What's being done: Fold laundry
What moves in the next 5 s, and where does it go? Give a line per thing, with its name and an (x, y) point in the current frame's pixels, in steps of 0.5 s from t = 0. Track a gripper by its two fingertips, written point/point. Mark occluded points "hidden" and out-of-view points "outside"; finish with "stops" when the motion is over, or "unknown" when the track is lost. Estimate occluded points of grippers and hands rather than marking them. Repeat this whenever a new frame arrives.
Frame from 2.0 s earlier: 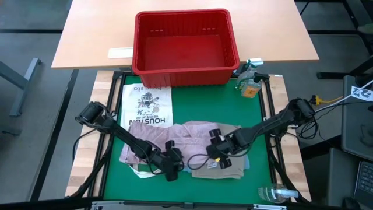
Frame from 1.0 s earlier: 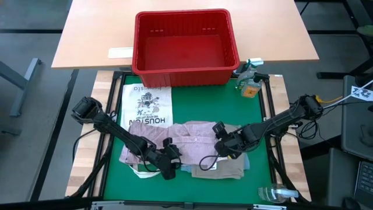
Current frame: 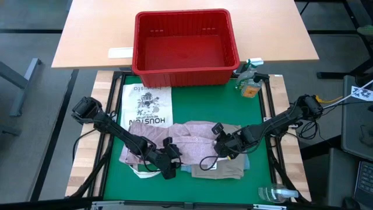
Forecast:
pink shirt: (174, 143) (170, 144) (162, 145) (153, 145) (150, 146) (147, 146) stops
robot's left gripper: (182, 155)/(183, 163) (175, 150)/(176, 155) (161, 143)/(162, 149) (145, 147)/(146, 151) (130, 149)/(132, 153) (121, 152)/(124, 156) (124, 149)/(127, 153) (125, 149)/(127, 153) (140, 156)/(142, 160) (138, 166)/(140, 171) (128, 162)/(130, 167)
robot's right gripper: (216, 141)/(216, 140) (209, 141)/(209, 141) (189, 141)/(189, 141) (167, 143)/(167, 142) (144, 148)/(144, 147) (135, 142)/(135, 142) (136, 142)/(136, 141) (136, 144)/(135, 138) (139, 131)/(139, 123) (153, 140)/(151, 133) (163, 136)/(162, 129)

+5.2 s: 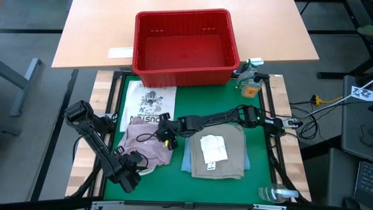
pink shirt: (146, 143) (147, 143) (147, 143) (144, 144) (141, 145) stops
robot's left gripper: (129, 162)/(131, 167) (135, 160)/(137, 165) (133, 155)/(136, 159) (127, 156)/(130, 160) (118, 158)/(122, 162) (136, 147)/(140, 151) (133, 126)/(137, 129) (131, 126)/(135, 129) (133, 125)/(137, 126) (139, 121)/(143, 124) (146, 142)/(149, 145)
robot's right gripper: (161, 136)/(159, 129) (160, 153)/(157, 146) (166, 161)/(163, 154) (175, 165)/(171, 158) (176, 163)/(172, 156) (170, 159)/(167, 152) (165, 148)/(162, 141) (165, 145)/(163, 138) (173, 144)/(171, 137) (174, 146)/(171, 139) (176, 157)/(172, 150)

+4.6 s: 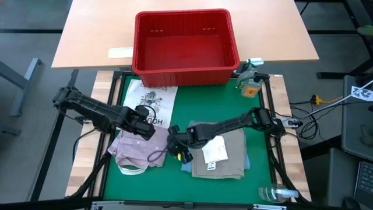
robot's left gripper: (140, 122)/(144, 125) (147, 148)/(150, 152) (132, 161)/(135, 164) (119, 158)/(123, 161) (119, 156)/(122, 160) (117, 155)/(121, 159) (118, 156)/(122, 159) (120, 155)/(123, 158) (119, 150)/(119, 150) (121, 156)/(123, 158) (123, 161)/(126, 163)
robot's right gripper: (174, 149)/(171, 142) (175, 157)/(171, 151) (170, 166)/(167, 158) (164, 167)/(163, 158) (161, 169)/(162, 160) (159, 165)/(160, 157) (159, 166)/(161, 158) (162, 161)/(162, 160) (168, 159)/(168, 159) (171, 160)/(171, 160) (171, 163)/(171, 160)

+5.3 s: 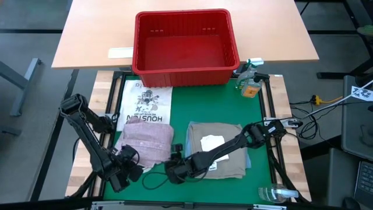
robot's left gripper: (131, 162)/(134, 164) (141, 151)/(144, 154) (135, 157)/(138, 159) (137, 156)/(140, 158) (138, 157)/(140, 159) stops
robot's right gripper: (170, 163)/(170, 158) (165, 161)/(165, 156) (176, 148)/(175, 144) (192, 131)/(192, 127) (210, 132)/(211, 127) (182, 143)/(183, 138) (175, 141)/(180, 135) (168, 148)/(175, 144) (166, 151)/(172, 148) (165, 149)/(172, 146) (161, 150)/(162, 149)

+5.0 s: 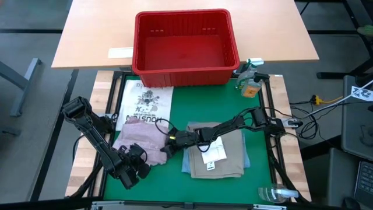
pink shirt: (142, 143) (144, 144) (159, 146) (179, 145) (199, 144) (212, 144) (214, 145) stops
white printed tote bag: (145, 116) (146, 117) (154, 117) stops
robot's left gripper: (141, 158)/(143, 160) (143, 160)/(146, 163) (150, 160)/(152, 163) (152, 156)/(154, 159) (155, 152)/(158, 155) (160, 147)/(163, 150) (166, 142)/(168, 144) (184, 142)/(186, 145) (191, 146)/(194, 150) (195, 145)/(199, 148) (198, 144)/(200, 146)
robot's right gripper: (161, 150)/(162, 149) (161, 149)/(161, 149) (170, 144)/(170, 144) (190, 141)/(190, 141) (214, 140)/(214, 140) (243, 144)/(243, 144) (245, 145)/(245, 144) (245, 146)/(246, 145) (245, 150)/(248, 144) stops

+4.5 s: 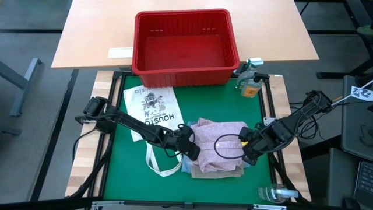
robot's left gripper: (195, 145)/(199, 148) (198, 144)/(200, 146) (195, 142)/(195, 142) (190, 140)/(191, 141) (188, 151)/(189, 152) (197, 161)/(197, 163) (200, 164)/(200, 171) (199, 162)/(200, 169) (196, 157)/(197, 165) (195, 157)/(196, 161) (194, 161)/(194, 161)
robot's right gripper: (245, 150)/(248, 143) (245, 150)/(248, 144) (243, 153)/(246, 146) (242, 155)/(245, 149) (244, 153)/(246, 146) (244, 165)/(245, 157) (244, 168)/(244, 160) (241, 167)/(241, 159) (240, 165)/(241, 157) (239, 164)/(239, 157) (241, 162)/(241, 161)

